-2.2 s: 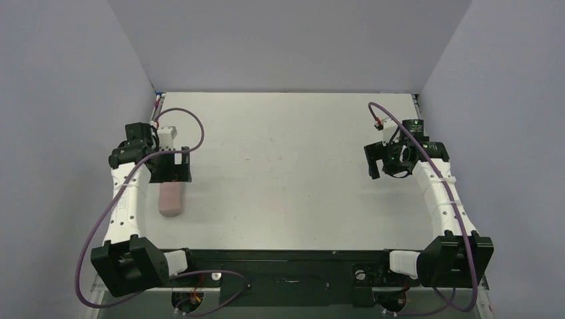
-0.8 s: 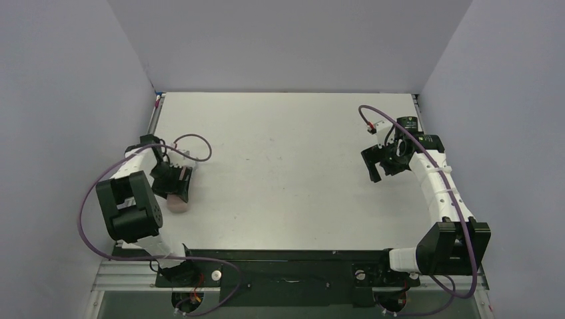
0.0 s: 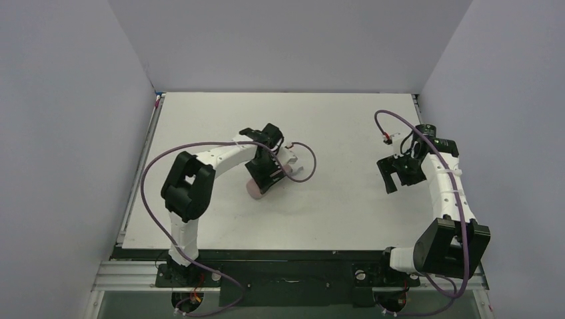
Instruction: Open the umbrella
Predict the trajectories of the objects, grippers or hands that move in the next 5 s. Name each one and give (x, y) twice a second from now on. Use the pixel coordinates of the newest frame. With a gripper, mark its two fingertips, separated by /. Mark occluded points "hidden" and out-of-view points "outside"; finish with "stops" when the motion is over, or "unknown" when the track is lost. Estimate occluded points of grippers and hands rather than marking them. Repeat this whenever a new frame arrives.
pink zippered case: (268, 181) (293, 180) (292, 179) (293, 178) (295, 177) (298, 175) stops
robot's left gripper: (256, 179)/(264, 192) (265, 162)/(273, 184) (240, 168)/(260, 184) (264, 181)/(276, 184) (282, 173)/(291, 174) (291, 165)/(299, 166) (259, 156)/(271, 161) (278, 196)/(286, 207) (272, 189)/(277, 198) (277, 187)/(281, 195) (278, 185)/(281, 192)
robot's right gripper: (388, 192)/(412, 183) (378, 176)/(400, 168) (326, 156)/(339, 151) (312, 193)/(321, 192) (299, 197)/(310, 193) (304, 185)/(318, 183) (301, 179)/(316, 179) (294, 180)/(305, 184) stops

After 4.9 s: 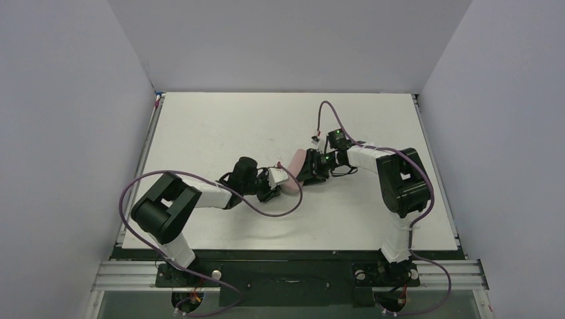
robot's left gripper: (278, 185)/(281, 193) (281, 188)/(282, 189) (288, 197)/(289, 199) (281, 186)/(282, 187) (283, 183)/(284, 184) (280, 180)/(281, 181) (279, 179)/(280, 180) (280, 181)/(280, 182) (283, 185)/(284, 186) (285, 189)/(286, 189) (279, 176)/(280, 176)
robot's right gripper: (297, 181)/(303, 184) (298, 181)/(303, 184) (299, 181)/(304, 184) (310, 185)/(322, 189) (336, 167)/(342, 150) (323, 174)/(314, 152) (320, 171)/(308, 153) (320, 171)/(313, 159) (321, 172)/(314, 160) (321, 176)/(316, 163) (309, 178)/(312, 166)

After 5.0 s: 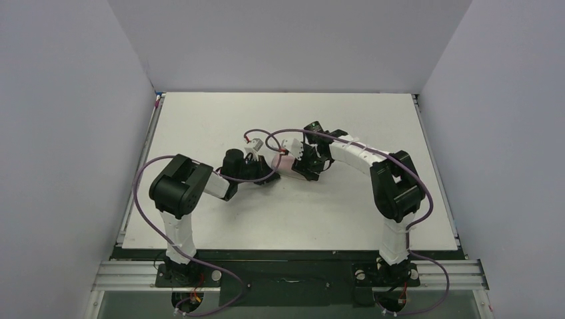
pink zippered case: (295, 166) (294, 166) (297, 170) (297, 172) (297, 172) (299, 172) (301, 172) (304, 171) (310, 169) stops
robot's left gripper: (279, 176)/(280, 176) (281, 172)/(282, 172) (280, 172)/(281, 173) (282, 172)/(283, 172) (287, 181)/(287, 182) (292, 189)/(293, 190) (294, 195)/(295, 196) (296, 196)/(297, 198) (292, 185)/(293, 186) (293, 180)/(294, 181) (292, 177)/(293, 178)
robot's right gripper: (308, 178)/(312, 166) (304, 184)/(313, 172) (296, 169)/(310, 162) (298, 173)/(302, 172) (300, 172)/(303, 173) (300, 172)/(304, 173) (302, 171)/(305, 173) (308, 171)/(312, 173) (314, 171)/(328, 181) (319, 155)/(328, 155) (299, 174)/(300, 175)

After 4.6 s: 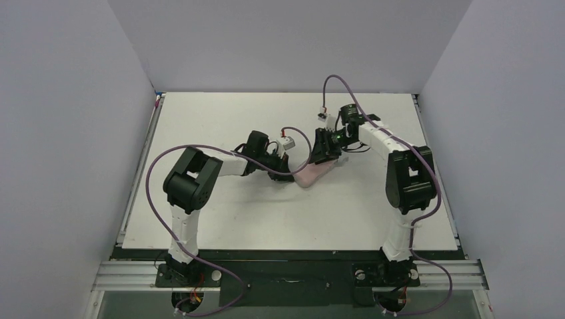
pink zippered case: (316, 170) (313, 167) (293, 160) (302, 153) (304, 151) (305, 152) (305, 153) (308, 161) (312, 168) stops
robot's left gripper: (293, 179)/(294, 180) (291, 178)/(292, 179) (300, 186)/(300, 187) (288, 174)/(289, 174) (287, 169)/(288, 170) (287, 169)/(287, 170) (287, 169)/(287, 170) (285, 169)/(286, 169) (287, 169)/(288, 169) (288, 173)/(288, 174) (288, 174)/(288, 175)
robot's right gripper: (309, 163)/(314, 163) (300, 174)/(301, 174) (301, 169)/(302, 170) (306, 176)/(309, 178) (312, 129)/(327, 127) (307, 135)/(321, 128) (303, 137)/(312, 133) (316, 142)/(318, 141) (330, 175)/(336, 166) (322, 173)/(321, 150) (320, 179)/(311, 158)

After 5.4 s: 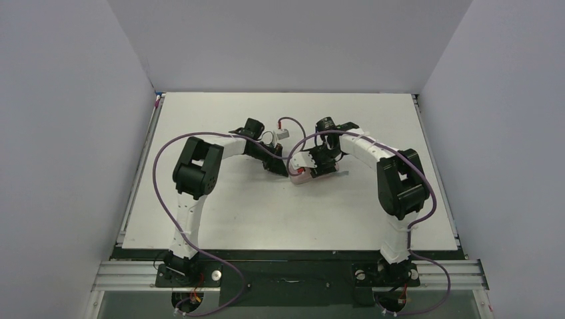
pink zippered case: (313, 170) (313, 169) (312, 166) (311, 164) (309, 164) (307, 164) (307, 164) (307, 163) (308, 163) (307, 164) (302, 166)
robot's left gripper: (288, 175)/(288, 175) (287, 179)/(287, 179) (289, 179)/(290, 179) (298, 174)/(298, 174) (293, 171)/(294, 171) (301, 175)/(301, 175) (306, 179)/(307, 179) (275, 162)/(288, 163) (258, 153)/(274, 154) stops
robot's right gripper: (320, 173)/(315, 163) (319, 172)/(315, 163) (316, 171)/(315, 160) (313, 171)/(316, 161) (321, 180)/(329, 163) (319, 180)/(326, 171) (318, 179)/(326, 171) (318, 168)/(326, 158) (317, 159)/(321, 154) (322, 160)/(327, 158) (310, 162)/(319, 157)

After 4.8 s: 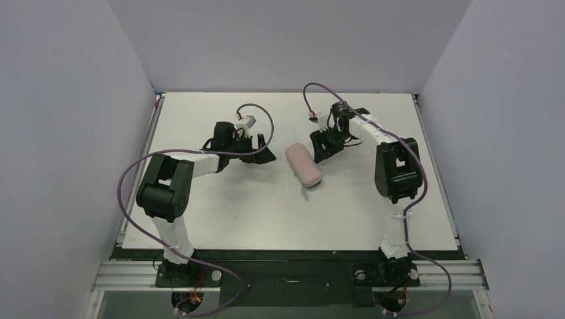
pink zippered case: (304, 166) (299, 166) (294, 167) (319, 156) (366, 153) (360, 154) stops
lavender folded umbrella: hidden (305, 167) (301, 167) (327, 158) (377, 150) (380, 115) (316, 102) (291, 82) (284, 82) (282, 80) (280, 76)
robot's left gripper: (260, 155)/(276, 158) (260, 156)/(276, 157) (249, 155)/(265, 154) (231, 147)/(250, 148) (226, 134)/(246, 138) (225, 129)/(245, 134) (242, 113)/(256, 123) (272, 126)/(286, 134) (271, 107)/(288, 113) (279, 110)/(283, 112) (280, 106)/(282, 107)
robot's right gripper: (315, 163)/(323, 159) (300, 165)/(310, 159) (296, 172)/(308, 164) (325, 159)/(328, 158) (379, 150)/(382, 148) (383, 118)/(386, 116) (320, 105)/(322, 103) (294, 84)/(296, 84) (286, 92)/(289, 92) (283, 92)/(292, 91) (290, 73)/(301, 73)

